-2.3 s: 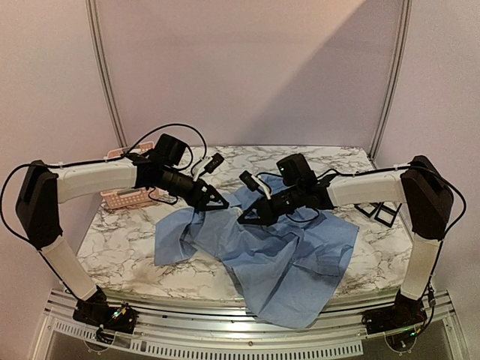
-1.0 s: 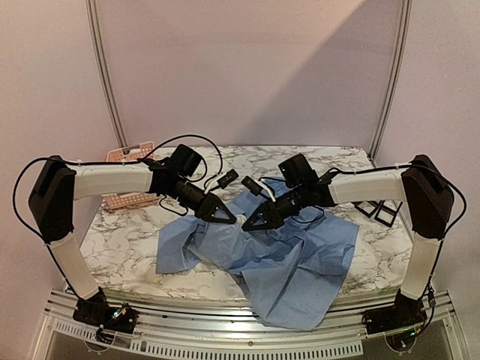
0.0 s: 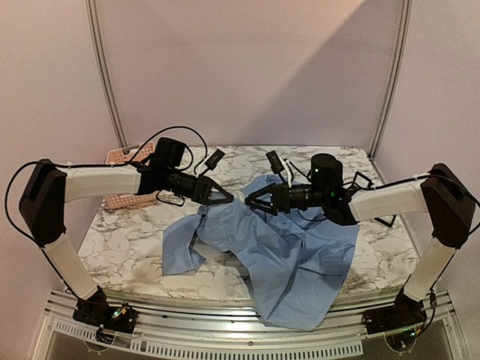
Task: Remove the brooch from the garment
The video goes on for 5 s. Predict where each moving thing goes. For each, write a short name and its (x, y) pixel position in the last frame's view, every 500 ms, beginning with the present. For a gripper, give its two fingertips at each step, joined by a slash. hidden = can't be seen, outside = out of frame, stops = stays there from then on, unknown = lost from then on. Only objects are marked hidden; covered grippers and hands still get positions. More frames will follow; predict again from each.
robot's right gripper: (246, 202)/(249, 199) (238, 203)/(242, 201) (238, 203)/(240, 203) (237, 202)/(239, 201) (237, 202)/(238, 201) (237, 202)/(238, 202) (236, 201)/(236, 201) (234, 201)/(234, 201) stops

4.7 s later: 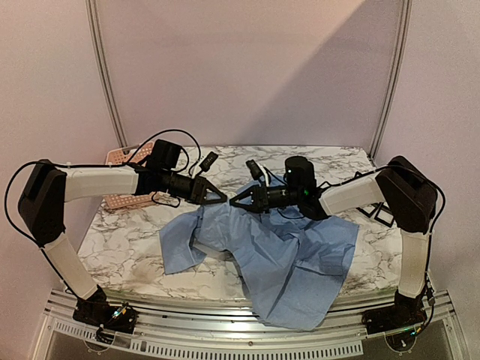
round white brooch: (231, 198) (233, 198) (235, 200) (235, 200) (235, 200) (235, 200) (235, 200) (236, 200) (237, 205) (242, 209) (245, 214)
robot's left gripper: (226, 199)/(226, 199) (227, 200)/(227, 200) (229, 201)/(230, 201) (229, 201)/(230, 201) (229, 201)/(230, 201) (229, 201)/(230, 201) (229, 201)/(230, 201) (225, 196)/(230, 198) (214, 178)/(221, 180) stops
robot's right gripper: (232, 202)/(232, 203) (233, 202)/(235, 204) (240, 186)/(245, 187) (242, 192)/(246, 192) (242, 198)/(245, 198) (242, 201)/(243, 201) (241, 201)/(241, 201) (242, 202)/(242, 202) (242, 206)/(242, 206) (247, 211)/(247, 211) (249, 216)/(249, 216)

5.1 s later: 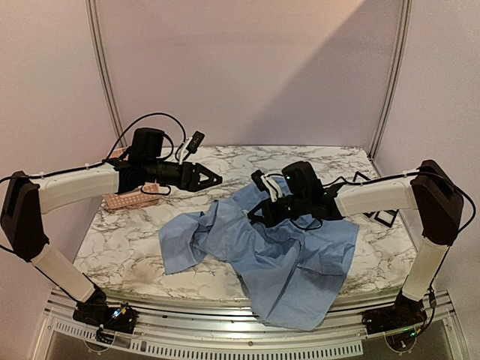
round white brooch: (245, 214) (251, 210) (258, 201) (265, 191) (257, 178) (252, 184) (248, 190) (248, 191) stops
robot's left gripper: (213, 178)/(221, 180) (214, 176)/(221, 177) (214, 175)/(221, 177) (212, 174)/(221, 177) (227, 180)/(232, 182) (239, 189)/(240, 190) (241, 192)/(242, 192) stops
robot's right gripper: (249, 216)/(249, 216) (251, 218)/(251, 218) (256, 213)/(256, 213) (272, 190)/(272, 190) (264, 178)/(264, 178) (255, 189)/(255, 189) (254, 190)/(254, 190) (254, 190)/(254, 190) (254, 191)/(254, 191) stops

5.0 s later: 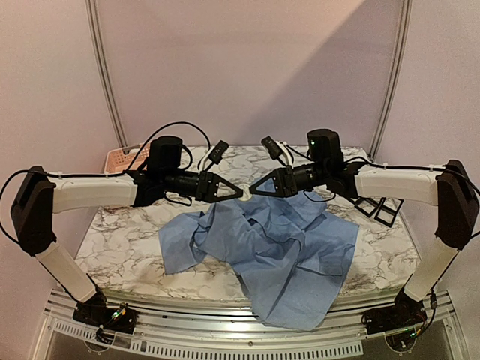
round white brooch: (245, 192) (244, 191) (244, 190) (245, 189) (243, 185) (242, 183) stops
robot's right gripper: (250, 191)/(250, 191) (250, 190)/(250, 190) (251, 188)/(251, 188) (251, 188)/(251, 188) (251, 190)/(253, 190) (242, 193)/(247, 190) (241, 188)/(246, 186) (241, 187)/(244, 187) (241, 186)/(243, 185) stops

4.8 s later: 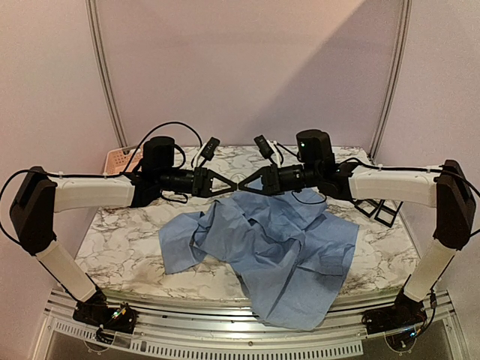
round white brooch: (239, 182) (238, 182) (237, 183) (237, 183) (237, 182) (237, 182) (238, 183) (238, 184) (238, 185) (234, 186) (231, 188)
robot's right gripper: (240, 186)/(241, 186) (240, 188)/(240, 188) (240, 187)/(240, 188) (240, 187)/(241, 187) (240, 186)/(241, 186) (240, 186)/(241, 186) (241, 186)/(242, 187) (242, 186)/(243, 187) (243, 188)/(244, 188) (244, 189)/(245, 190) (256, 176)/(259, 178)

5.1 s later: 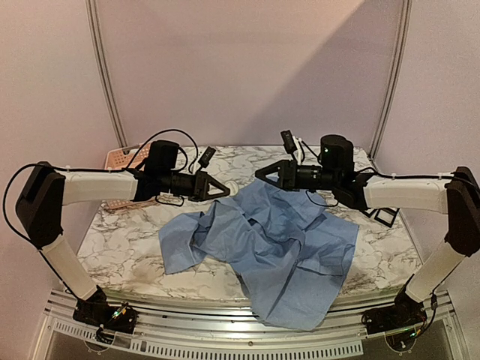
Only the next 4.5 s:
round white brooch: (231, 188) (238, 188) (241, 188) (241, 188) (241, 189) (241, 189) (278, 167) hidden hidden hidden
robot's left gripper: (228, 192)/(229, 192) (233, 191)/(233, 191) (239, 193)/(239, 193) (239, 193)/(239, 193) (239, 194)/(239, 194) (237, 195)/(239, 195) (198, 160)/(210, 162) (140, 143)/(163, 143) (136, 145)/(161, 145) (138, 146)/(162, 146)
robot's right gripper: (256, 175)/(260, 177) (254, 180)/(258, 181) (250, 187)/(252, 188) (248, 188)/(249, 189) (246, 189)/(247, 189) (246, 189)/(246, 189) (280, 166)/(280, 166) (337, 168)/(338, 168) (357, 183)/(357, 183) (358, 186)/(358, 186)

